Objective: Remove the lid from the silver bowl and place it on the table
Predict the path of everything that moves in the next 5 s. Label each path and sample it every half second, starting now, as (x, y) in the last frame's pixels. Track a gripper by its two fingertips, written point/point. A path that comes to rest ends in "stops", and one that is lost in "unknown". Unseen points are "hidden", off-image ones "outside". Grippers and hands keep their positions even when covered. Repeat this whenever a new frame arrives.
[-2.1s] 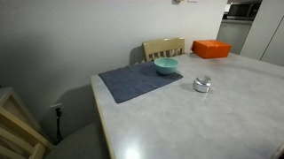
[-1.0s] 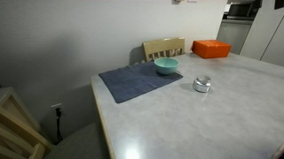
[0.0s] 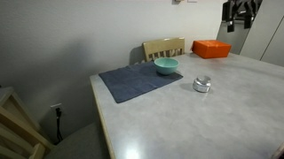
gripper: (246, 28)/(231, 32) (219, 46)/(207, 47) (219, 63)/(209, 66) (218, 64)/(208, 67) (218, 71)/(208, 76) (216, 78)/(207, 84) (212, 75)/(203, 81) (208, 73)/(200, 78) (202, 79)/(195, 84) (199, 77)/(192, 82) (201, 75)/(189, 79)

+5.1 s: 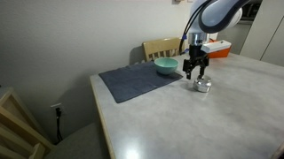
silver lid: (203, 79) (203, 79) (203, 79) (203, 79) (203, 79) (203, 79) (201, 79) (201, 75) (207, 63) (214, 52) (221, 58)
gripper: (201, 75)/(189, 79) (206, 75)/(192, 79) (209, 75)/(195, 78) (210, 77)/(196, 81) (211, 79)/(197, 83) (208, 79)/(198, 82) (207, 79)/(196, 82) (205, 76)/(194, 79) (207, 63)/(196, 64) (218, 53)/(207, 52) (226, 60)/(215, 59)

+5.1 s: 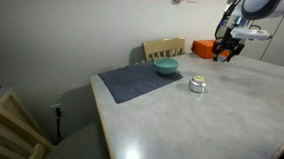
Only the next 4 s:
silver lid: (221, 59) (216, 66) (212, 68) (210, 70) (208, 70) stops
gripper: (226, 61)/(215, 61) (221, 69)/(210, 69) (216, 70)/(206, 69) (214, 72)/(204, 72) (212, 72)/(203, 72) (214, 71)/(201, 71) (213, 70)/(200, 70) (209, 71)/(195, 71) (208, 71)/(194, 71)

